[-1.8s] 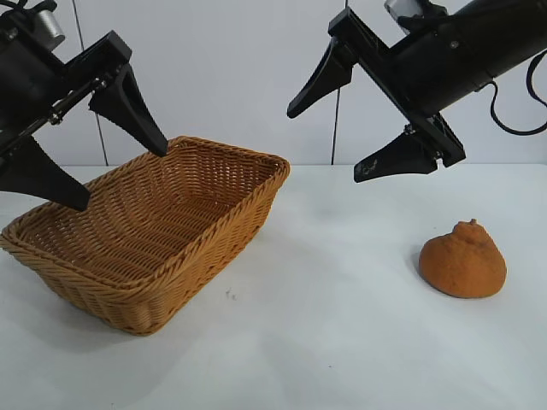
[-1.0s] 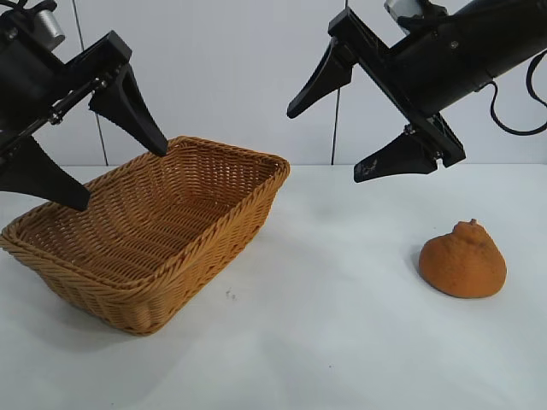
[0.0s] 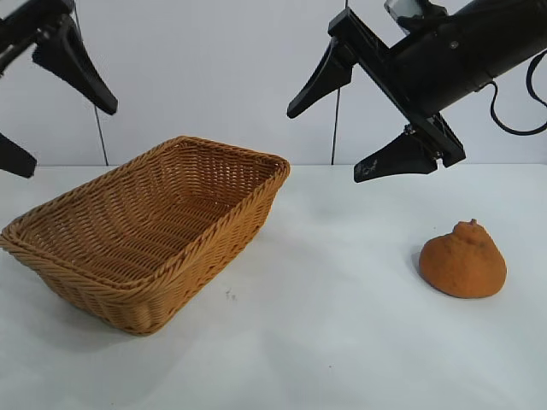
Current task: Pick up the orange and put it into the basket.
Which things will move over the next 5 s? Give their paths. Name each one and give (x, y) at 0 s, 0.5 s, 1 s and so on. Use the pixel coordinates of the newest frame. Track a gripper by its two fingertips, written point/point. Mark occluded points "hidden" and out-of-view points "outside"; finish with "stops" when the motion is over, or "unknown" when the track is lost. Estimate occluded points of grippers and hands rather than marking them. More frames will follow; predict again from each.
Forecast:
wicker basket: (147, 233) (147, 233) (147, 233) (147, 233) (147, 233) (156, 232) (187, 214) (201, 185) (208, 174) (212, 176) (210, 186)
left gripper: (115, 112)/(32, 173) (84, 122)/(14, 177) (67, 143)/(0, 194) (91, 207)/(10, 263) (112, 260)/(28, 320) (113, 274)/(57, 320) (98, 255)/(87, 276) (98, 214)/(85, 231) (102, 195)/(85, 206) (109, 194)/(92, 201) (109, 203)/(93, 208)

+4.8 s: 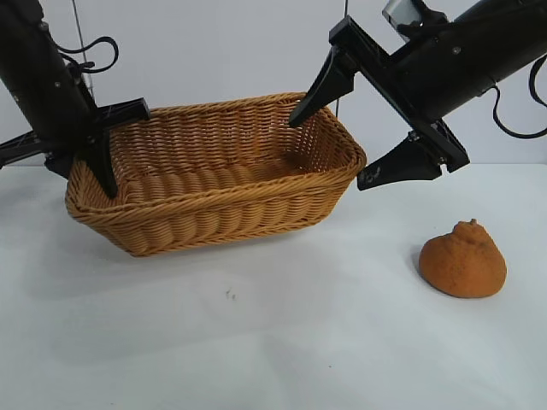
wicker basket: (215, 175) (204, 199) (194, 220) (207, 221) (210, 238) stops
left gripper: (114, 196)/(97, 203) (105, 209)/(88, 213) (98, 221)/(81, 222) (111, 221)/(94, 223) (119, 228)/(94, 233) (109, 191)/(60, 204) (37, 130)/(0, 141) (9, 130)/(0, 141) outside outside outside

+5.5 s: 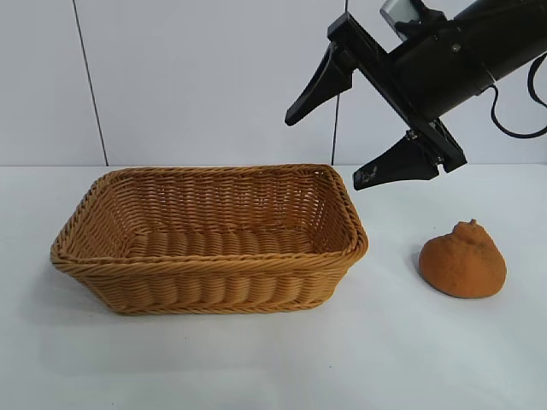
orange with knobby top: (462, 261) (462, 261) (462, 261) (463, 262) (463, 240) (454, 142) (358, 98) (241, 110) (227, 210) (219, 238) (220, 239)
right gripper: (287, 123)/(355, 185) (312, 80)/(385, 125) (430, 116)/(521, 135) (423, 212)/(507, 228) (428, 240)/(495, 249) (442, 145)/(483, 139) (356, 104)/(387, 92) (239, 119)/(269, 106) (221, 211)/(255, 203) (199, 200)/(280, 204) (252, 110)/(337, 103)

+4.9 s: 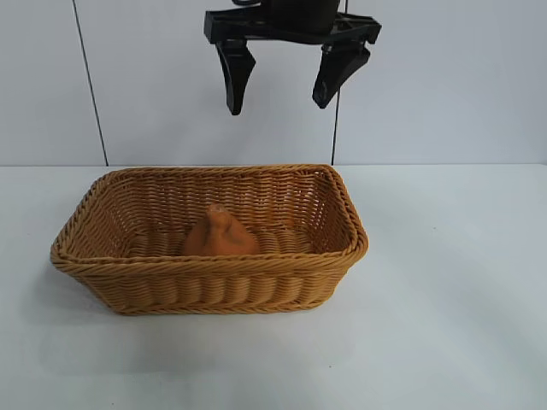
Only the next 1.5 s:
right gripper: (235, 114)/(320, 108) (351, 88)/(432, 86) (480, 95)/(545, 105) (533, 148)/(545, 158)

